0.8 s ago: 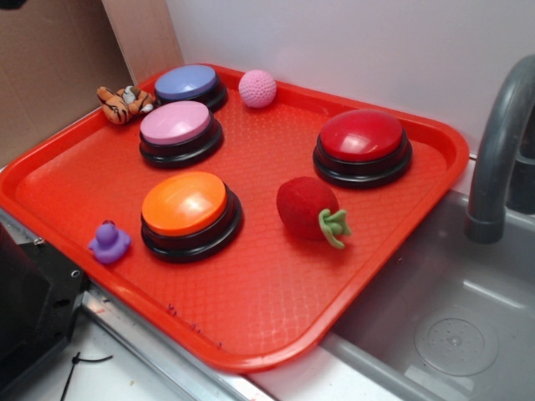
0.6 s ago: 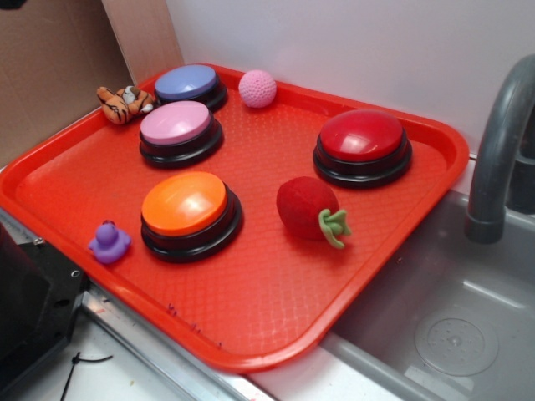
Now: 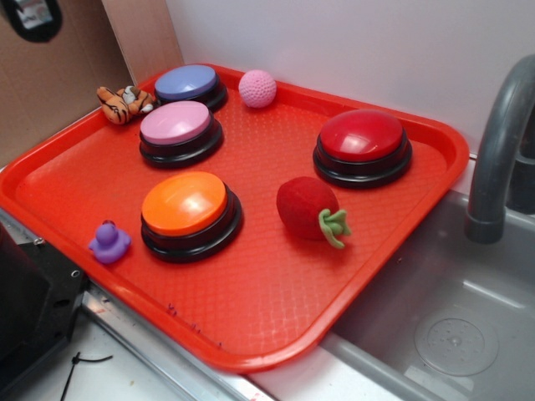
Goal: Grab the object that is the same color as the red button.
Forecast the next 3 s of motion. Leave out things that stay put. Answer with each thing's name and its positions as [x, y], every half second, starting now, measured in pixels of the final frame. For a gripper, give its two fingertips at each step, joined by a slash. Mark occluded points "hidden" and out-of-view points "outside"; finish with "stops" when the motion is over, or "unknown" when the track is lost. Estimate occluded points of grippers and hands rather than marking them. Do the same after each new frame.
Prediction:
robot's right gripper: [37, 5]/[59, 32] [161, 21]/[146, 72] [269, 99]/[235, 150] [322, 170]/[287, 216] [336, 189]/[302, 235] [332, 200]/[312, 232] [300, 184]/[288, 213]

